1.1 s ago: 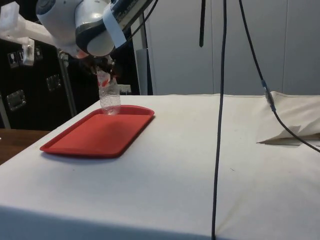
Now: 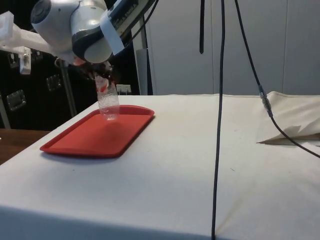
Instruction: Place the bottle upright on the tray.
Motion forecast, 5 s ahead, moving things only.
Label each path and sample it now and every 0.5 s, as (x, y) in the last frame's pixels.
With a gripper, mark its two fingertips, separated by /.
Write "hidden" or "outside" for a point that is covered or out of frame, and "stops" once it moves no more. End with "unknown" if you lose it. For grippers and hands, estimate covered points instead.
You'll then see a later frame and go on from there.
clear plastic bottle: (106, 89) (106, 92) (107, 95) (107, 96) (108, 96) (110, 95) stops
black robot gripper: (98, 85)/(113, 87) (98, 89)/(114, 91) (98, 92)/(114, 94) (98, 93)/(115, 94) (98, 93)/(116, 94) (96, 92)/(120, 94) (95, 93)/(119, 94) (95, 92)/(119, 93) (90, 85)/(115, 85) (85, 77)/(111, 78) (81, 71)/(107, 72)

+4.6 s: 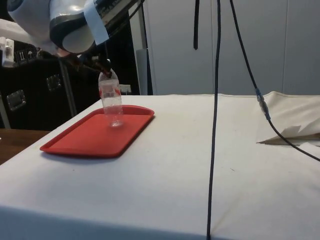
black robot gripper: (84, 76)/(110, 77) (81, 70)/(107, 70) (79, 67)/(105, 67) (78, 66)/(104, 67) (78, 64)/(104, 64) (82, 59)/(107, 59) (88, 57)/(113, 56) (95, 56)/(121, 55) (105, 53)/(130, 53) (117, 50)/(143, 50) (131, 48)/(157, 48)

